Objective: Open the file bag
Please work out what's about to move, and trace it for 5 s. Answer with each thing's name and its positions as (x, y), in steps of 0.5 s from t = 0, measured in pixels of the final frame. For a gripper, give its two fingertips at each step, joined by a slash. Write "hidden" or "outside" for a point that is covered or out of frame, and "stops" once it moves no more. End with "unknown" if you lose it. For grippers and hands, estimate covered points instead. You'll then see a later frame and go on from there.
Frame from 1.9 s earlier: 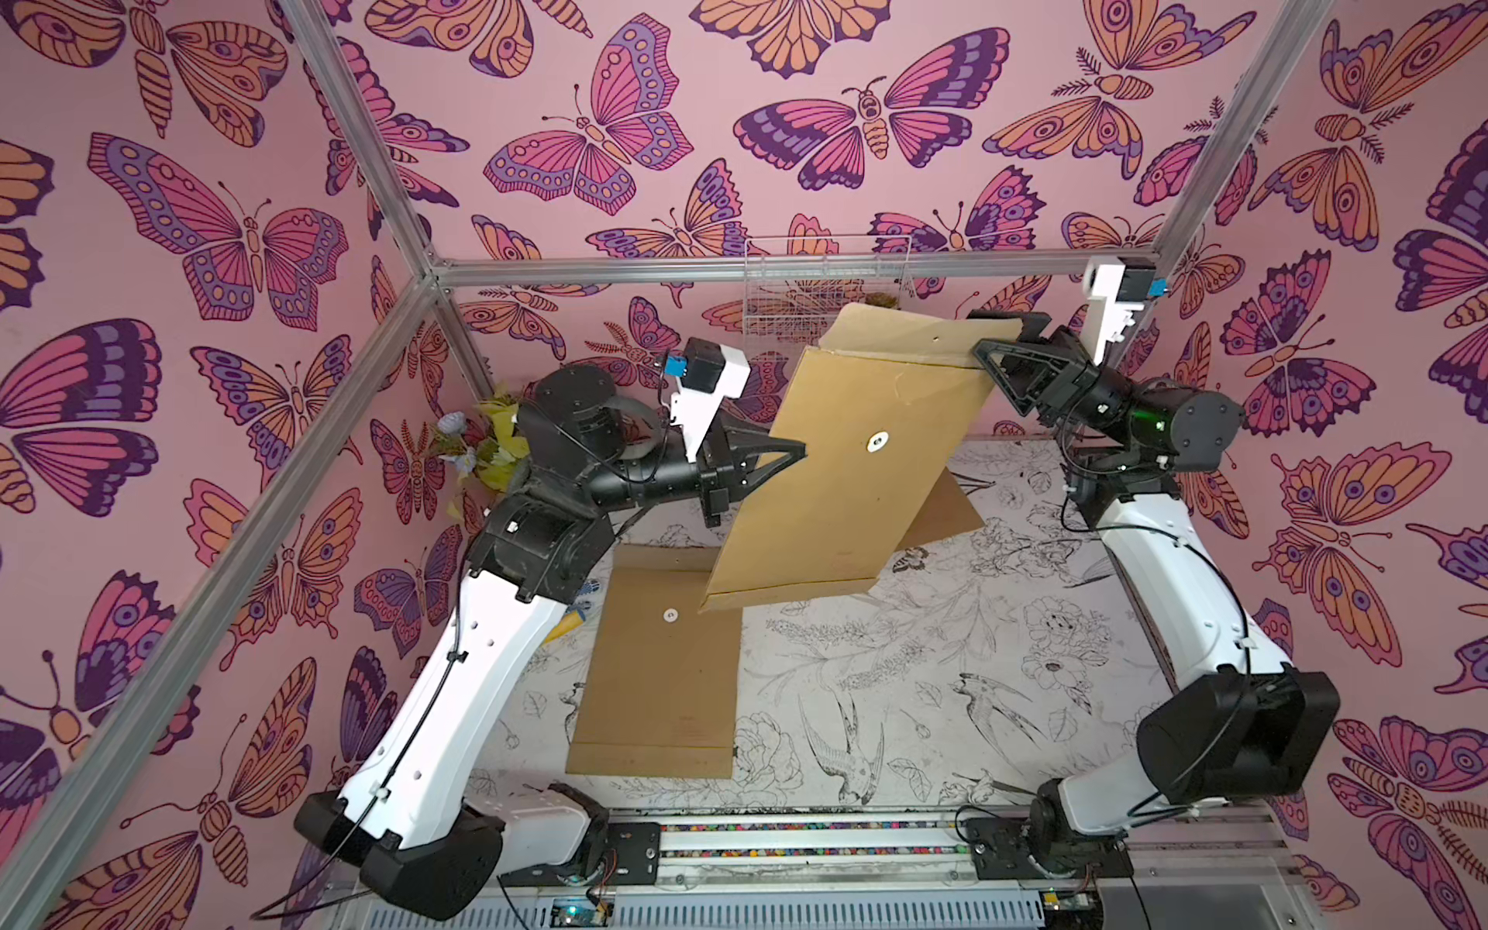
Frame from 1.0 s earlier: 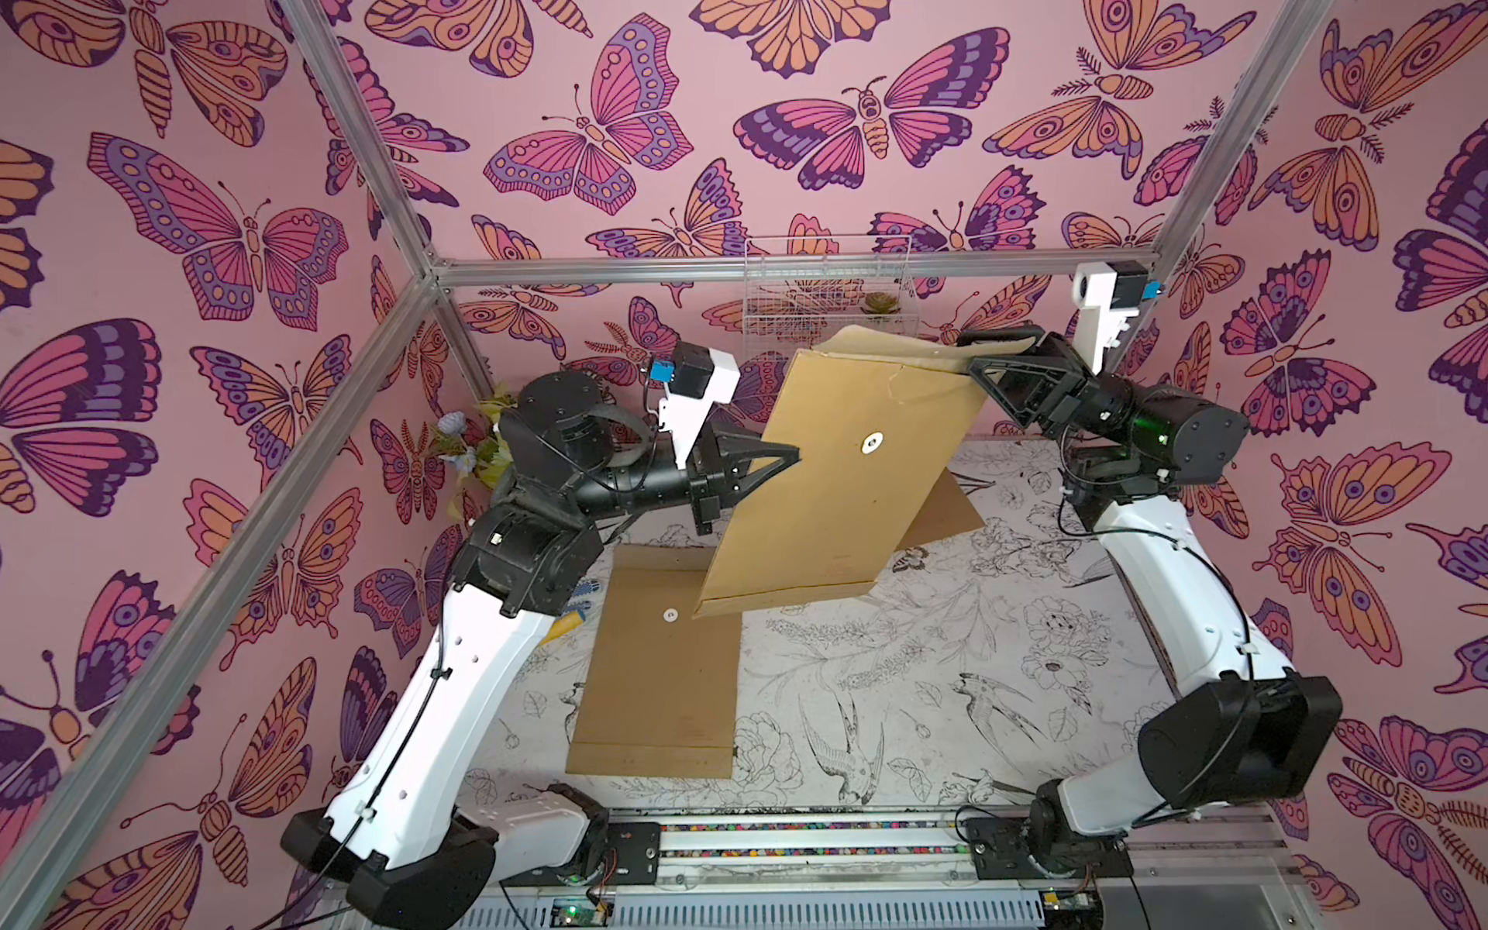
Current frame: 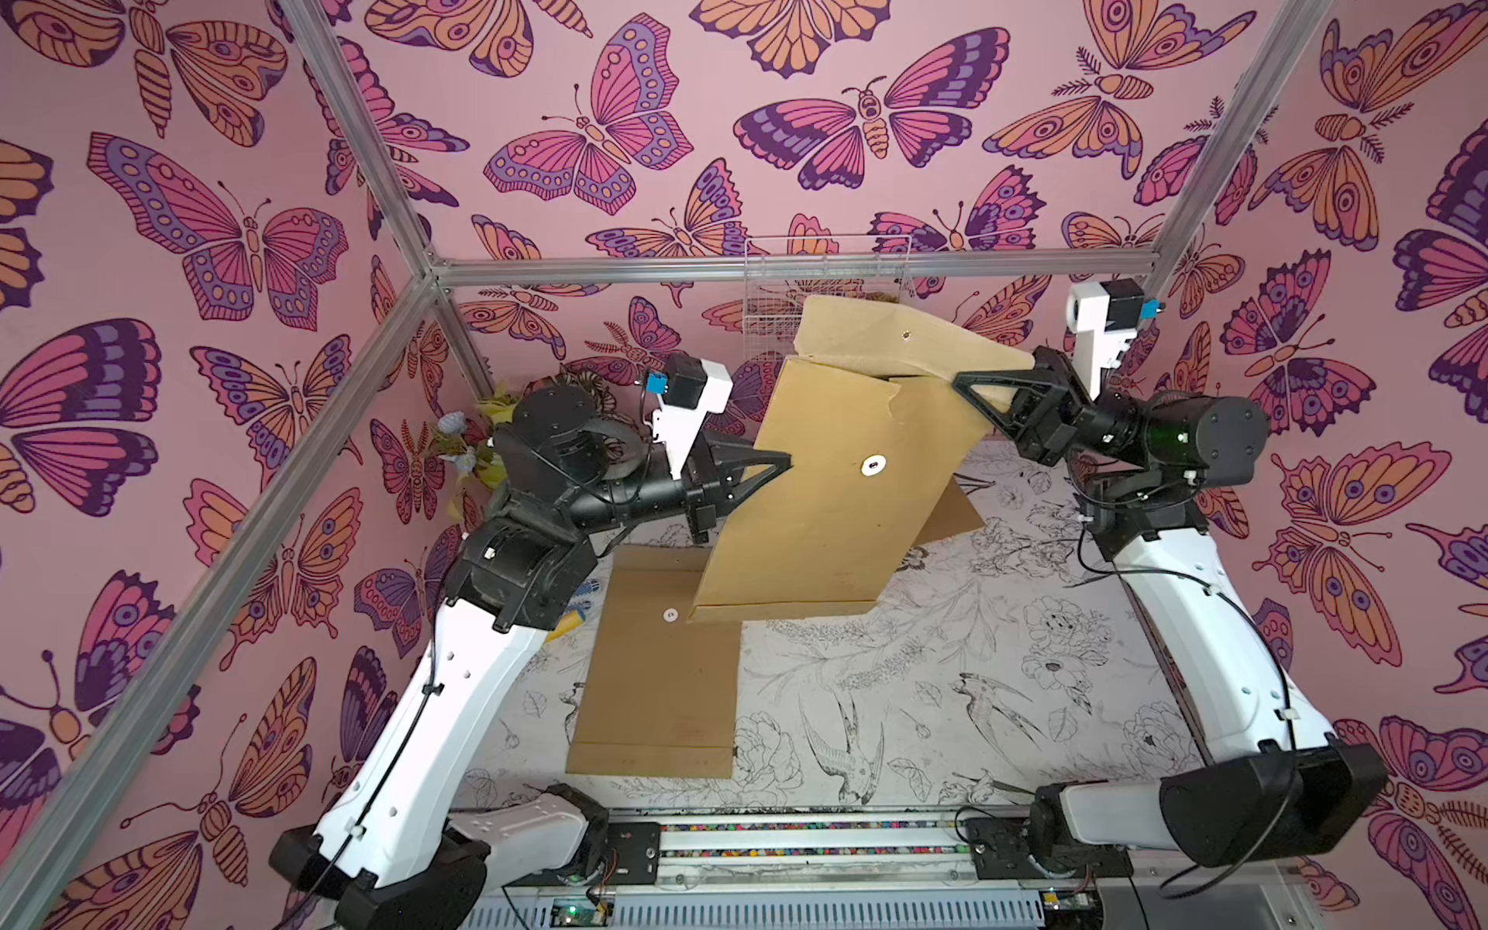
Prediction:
brown file bag with loose flap: (851, 467) (854, 476) (860, 496) (865, 516) (836, 568) (808, 620) (779, 672) (767, 664) (756, 656) stops
robot's left gripper: (791, 459)/(791, 460) (750, 437)/(782, 467) (697, 493)/(747, 508) (672, 568)/(701, 563) (680, 581)/(687, 579) (679, 583)/(679, 583) (679, 583)/(680, 583) (680, 580)/(680, 580) (680, 580)/(680, 580) (680, 580)/(681, 580) (668, 579)/(690, 574)
robot's right gripper: (955, 381)/(955, 377) (949, 401)/(949, 400) (948, 426)/(949, 425) (918, 460)/(918, 459) (878, 502)/(878, 501) (834, 521)/(834, 521) (810, 556)/(810, 556) (801, 544)/(801, 544) (786, 545)/(787, 545) (783, 552)/(785, 553) (784, 556)/(798, 559)

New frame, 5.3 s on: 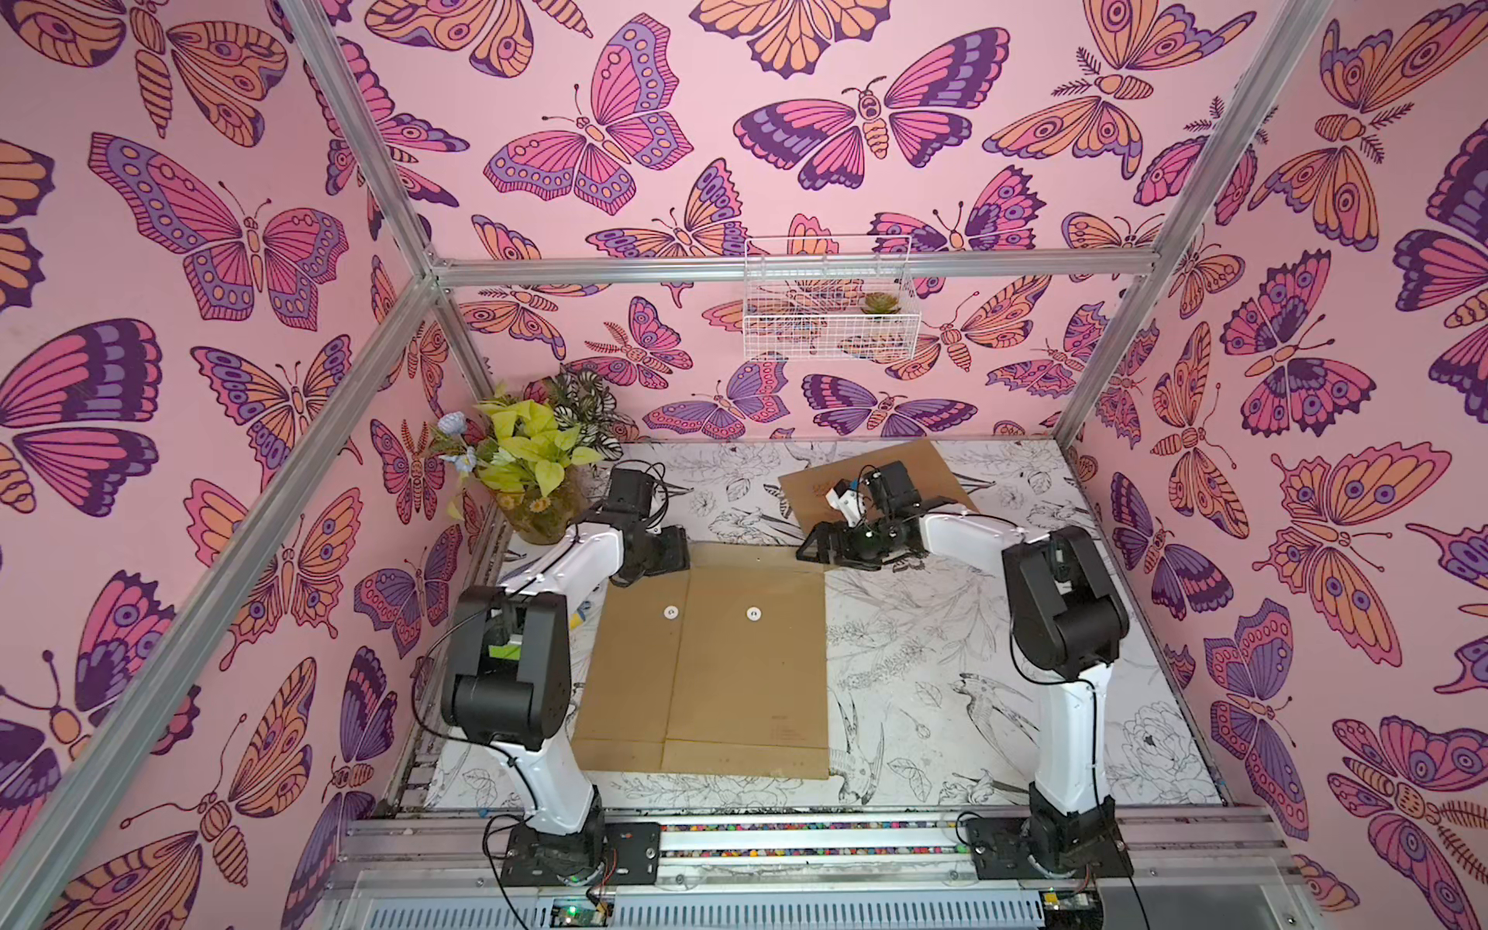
brown file bag with red lettering: (879, 500) (879, 500) (888, 510) (908, 540) (930, 578) (932, 579) stops
robot's left gripper: (656, 564)/(690, 558) (704, 577)/(742, 579) (698, 582)/(747, 585) (710, 573)/(764, 575) (803, 552)/(845, 564) (859, 547)/(888, 558) (865, 559)/(894, 570) (864, 568)/(894, 580) stops
robot's right gripper: (798, 555)/(834, 561) (824, 519)/(862, 529) (836, 521)/(876, 533) (902, 553)/(943, 574) (938, 605)/(983, 637) (968, 600)/(1003, 638) (970, 614)/(993, 651) (973, 610)/(989, 646) (967, 598)/(979, 631) (966, 589)/(975, 619) (970, 605)/(972, 613)

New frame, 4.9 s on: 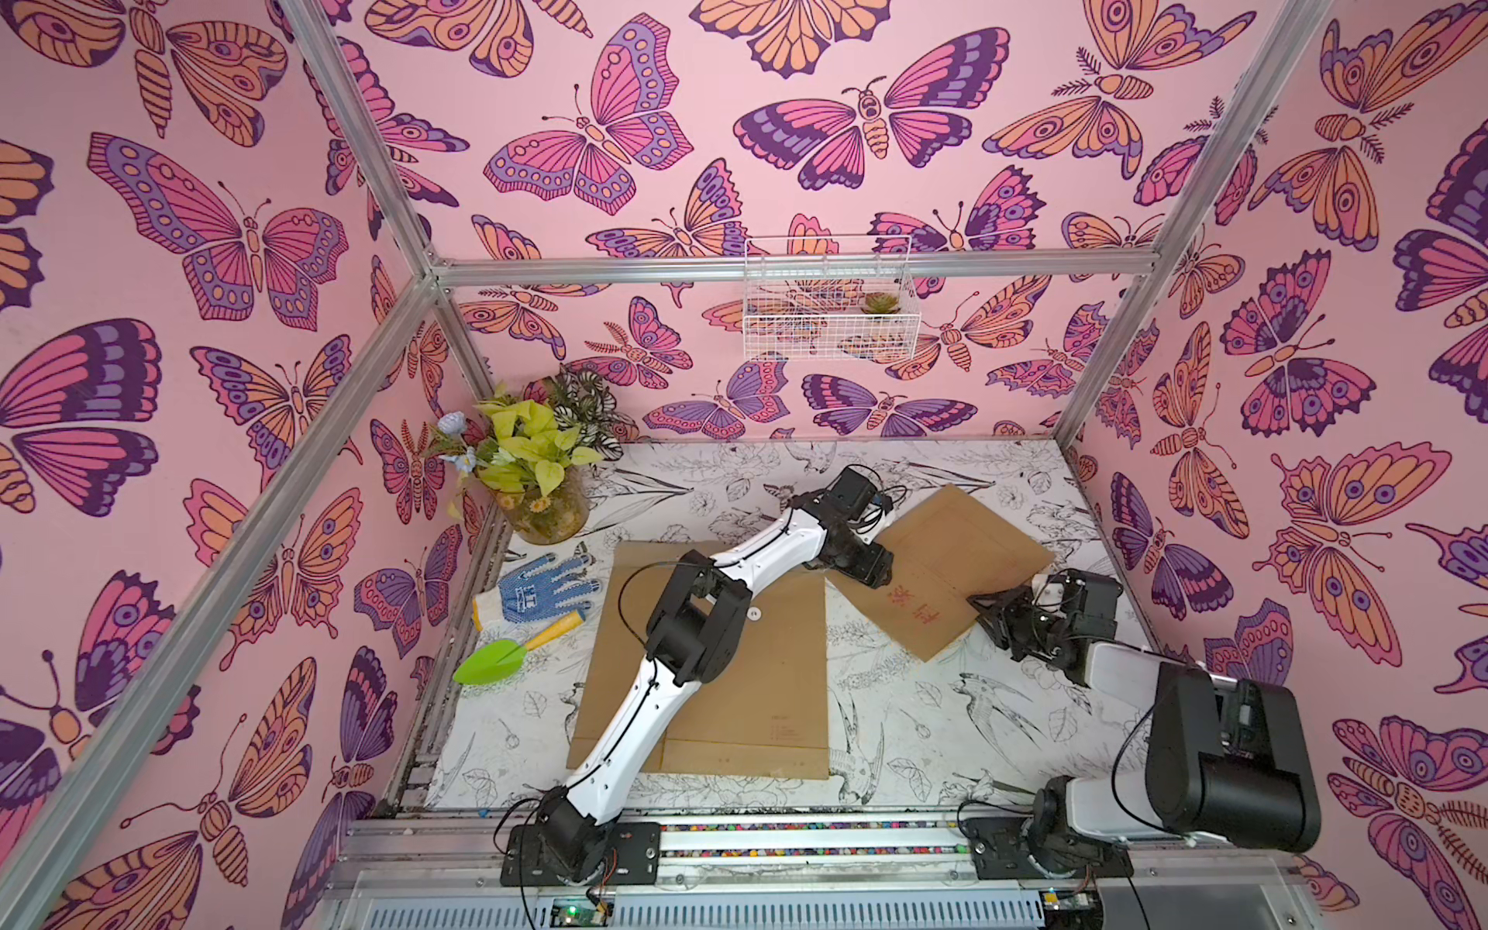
brown file bag with red lettering: (939, 572) (949, 567) (985, 569) (989, 579) (976, 575) (950, 553) (905, 515) (877, 528) (877, 552) (892, 568) (919, 580)
robot's left gripper: (863, 570)/(893, 584) (858, 565)/(893, 584) (857, 516)/(894, 560) (887, 564)/(903, 613) (889, 594)/(891, 602) (870, 561)/(870, 561) (819, 526)/(820, 527) (797, 540)/(797, 540) (792, 553)/(793, 554) (800, 560)/(800, 560) (805, 529)/(816, 558)
robot's right gripper: (969, 599)/(973, 612) (981, 601)/(982, 602) (1013, 569)/(1014, 570) (1010, 573)/(1010, 574) (1014, 574)/(1014, 575) (1042, 497)/(1048, 541) (1029, 474)/(1055, 489) (954, 506)/(973, 466) (888, 537)/(901, 487) (867, 528)/(870, 512) (890, 529)/(891, 528)

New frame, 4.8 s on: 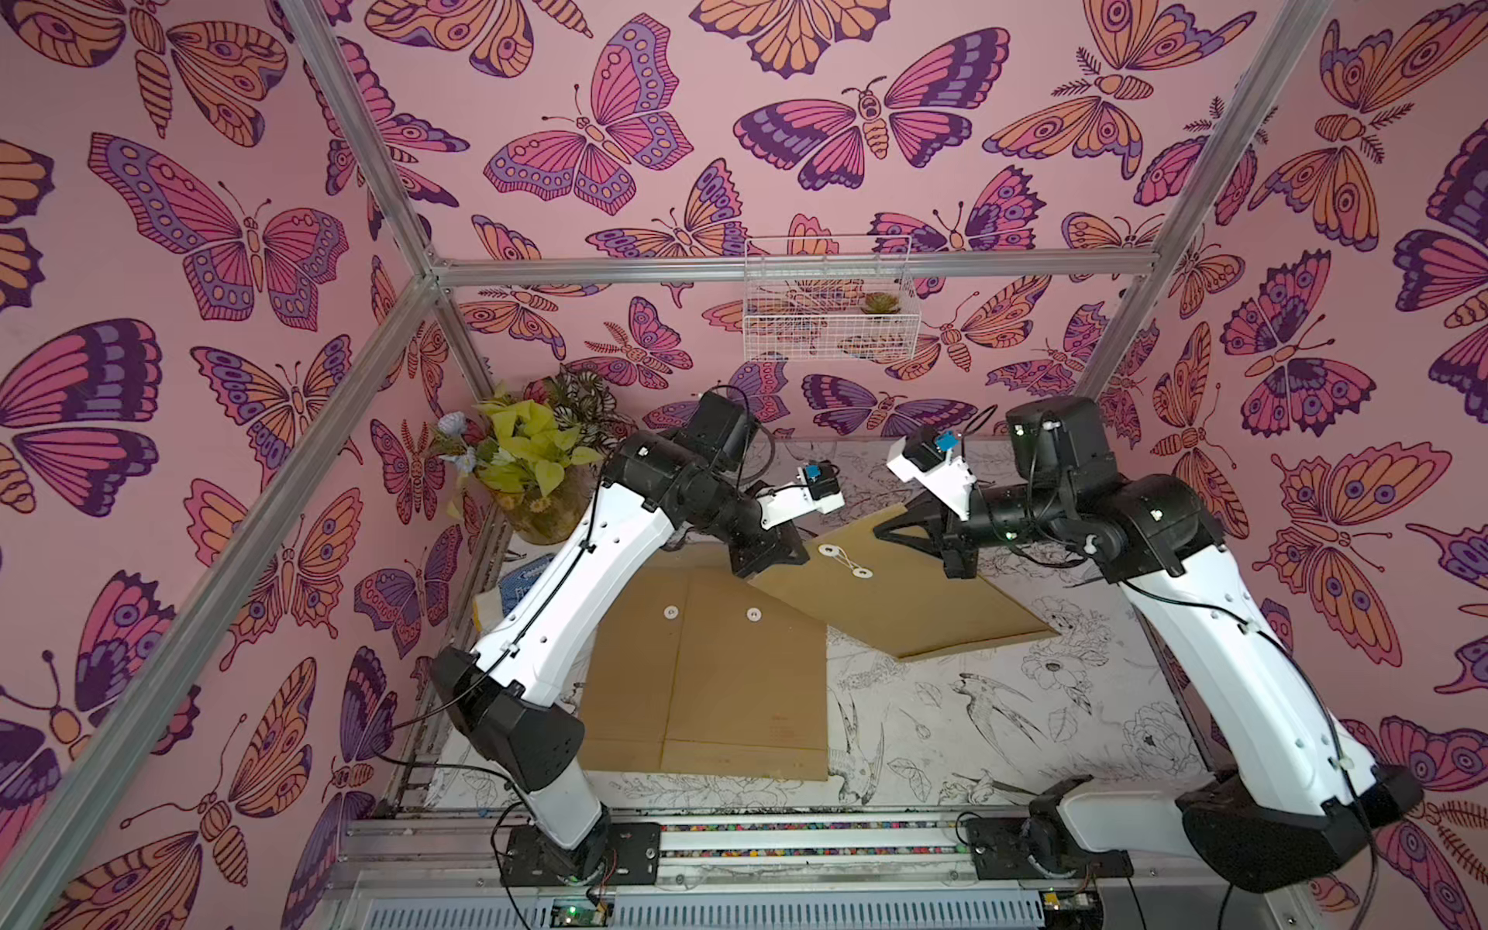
brown file bag with red lettering: (902, 584) (945, 575) (947, 525) (919, 483) (894, 472) (886, 477) (883, 487) (851, 484) (800, 485) (778, 492) (756, 500)
robot's left gripper: (806, 559)/(806, 560) (782, 480)/(824, 516) (763, 465)/(806, 477) (749, 446)/(789, 456) (760, 418)/(792, 445) (804, 426)/(811, 449) (811, 435)/(811, 436) (800, 444)/(800, 445) (793, 458)/(794, 459) stops
robot's right gripper: (876, 531)/(876, 530) (921, 503)/(922, 502) (995, 439)/(996, 439) (990, 394)/(990, 394) (973, 383)/(973, 383) (967, 385)/(967, 384) (974, 393)/(974, 392) (966, 411)/(976, 405) (936, 432)/(958, 430) (879, 451)/(883, 462) (865, 444)/(864, 454)

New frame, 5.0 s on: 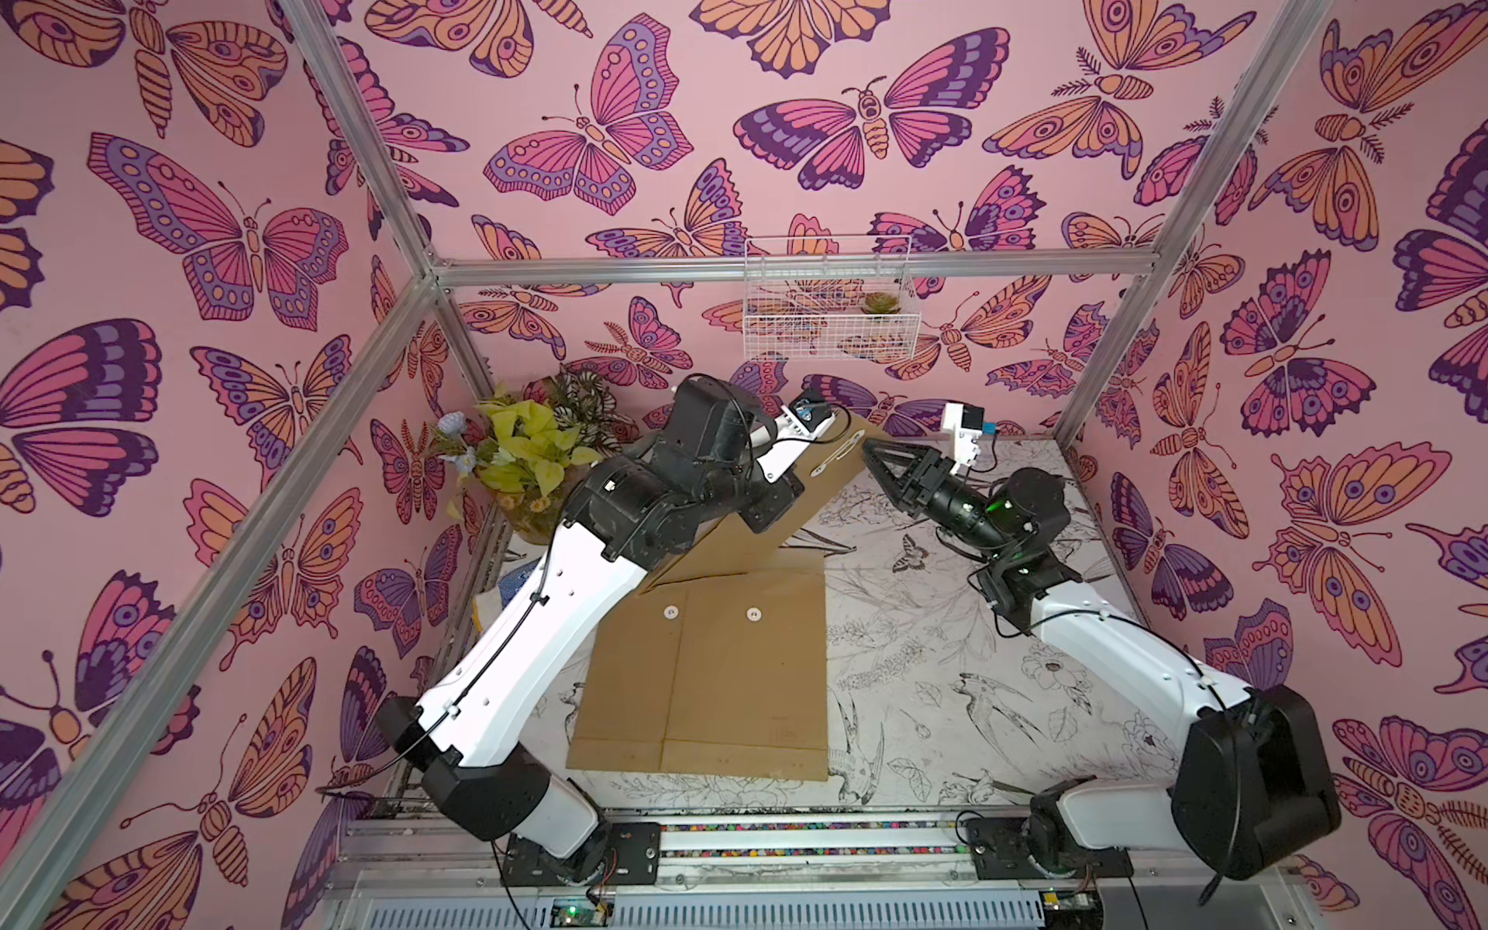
brown file bag with red lettering: (756, 500) (756, 500) (756, 500) (753, 503) (750, 507) (749, 509) (749, 509) (750, 511) (764, 521) (782, 527) (800, 525)
robot's left gripper: (792, 467)/(793, 468) (793, 468)/(794, 469) (793, 468)/(794, 469) (792, 472)/(792, 472) (788, 473)/(789, 474) (786, 478)/(787, 479) (787, 479)/(788, 480) (787, 479)/(788, 480) (790, 493)/(790, 494) (803, 492)/(804, 493) (812, 493)/(813, 494)
robot's right gripper: (865, 444)/(864, 454) (840, 454)/(839, 465) (839, 452)/(839, 459) (837, 464)/(838, 465) (859, 474)/(866, 478) (832, 471)/(841, 476) (831, 470)/(836, 473) (834, 474)/(834, 474) (843, 483)/(843, 484) (872, 480)/(872, 480) (900, 480)/(901, 480)

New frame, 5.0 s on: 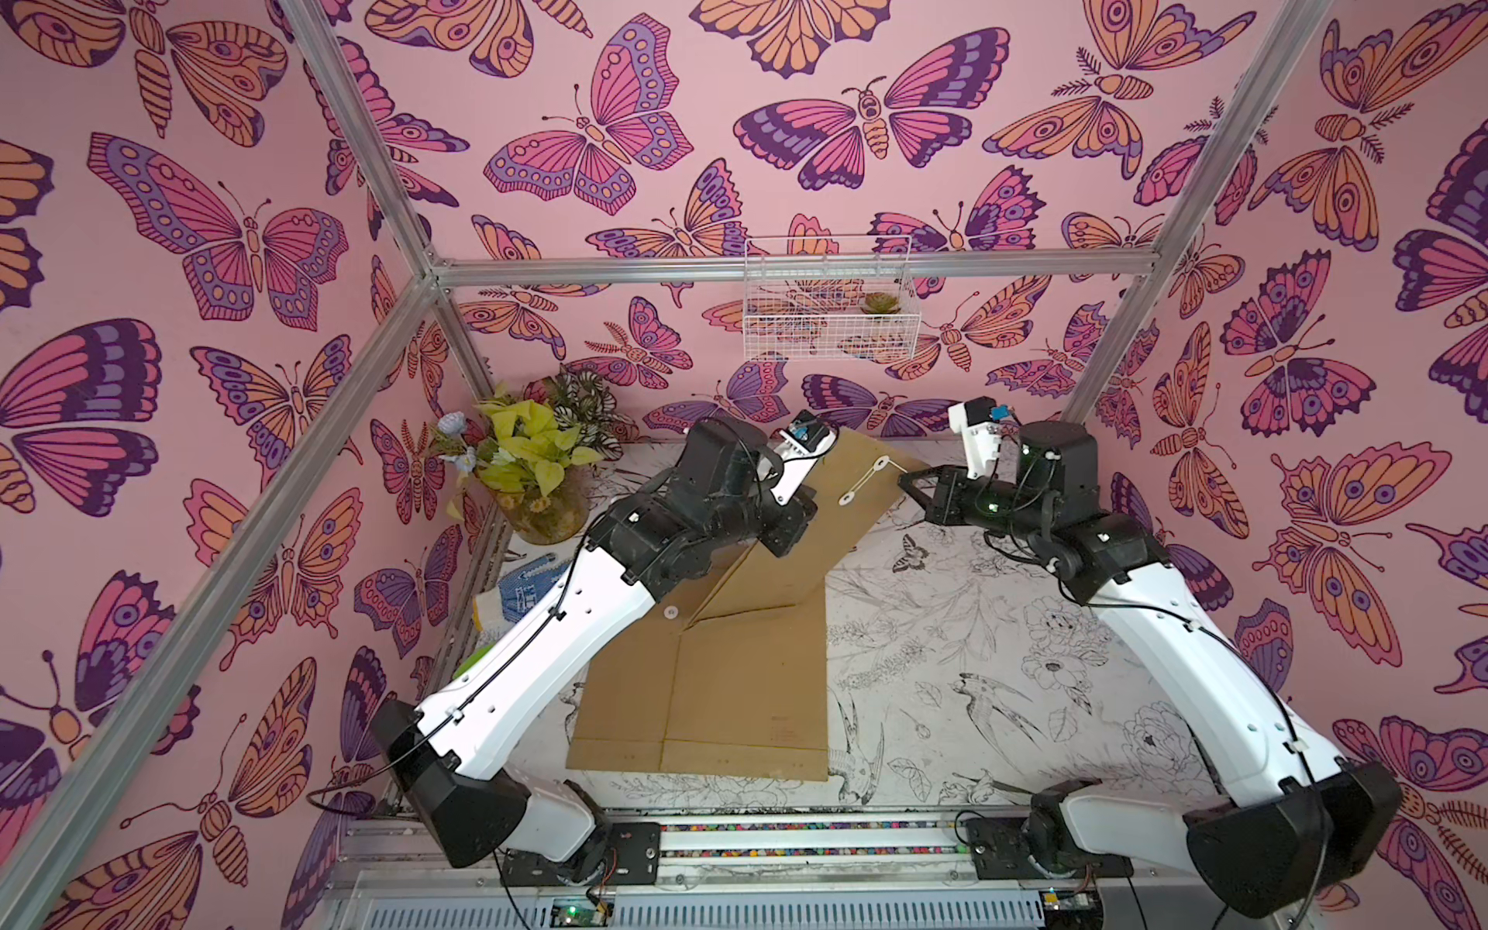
brown file bag with red lettering: (800, 525) (814, 525) (824, 527) (841, 525) (870, 517) (881, 507) (880, 502) (881, 505) (884, 510) (887, 514) (868, 525)
robot's left gripper: (812, 493)/(813, 494) (824, 494)/(825, 494) (830, 493)/(831, 494) (838, 492)/(839, 493) (858, 480)/(859, 480) (853, 470)/(853, 470) (845, 469)/(845, 469) (841, 471)/(842, 471) (840, 474)/(841, 474) (842, 481)/(842, 481) (840, 503)/(840, 503)
robot's right gripper: (900, 480)/(901, 480) (922, 461)/(923, 461) (911, 457)/(912, 457) (907, 460)/(908, 459) (909, 455)/(909, 454) (903, 459)/(904, 459) (903, 474)/(904, 474) (910, 474)/(911, 473) (921, 466)/(922, 466) (952, 459)/(953, 459) (947, 460)/(948, 460)

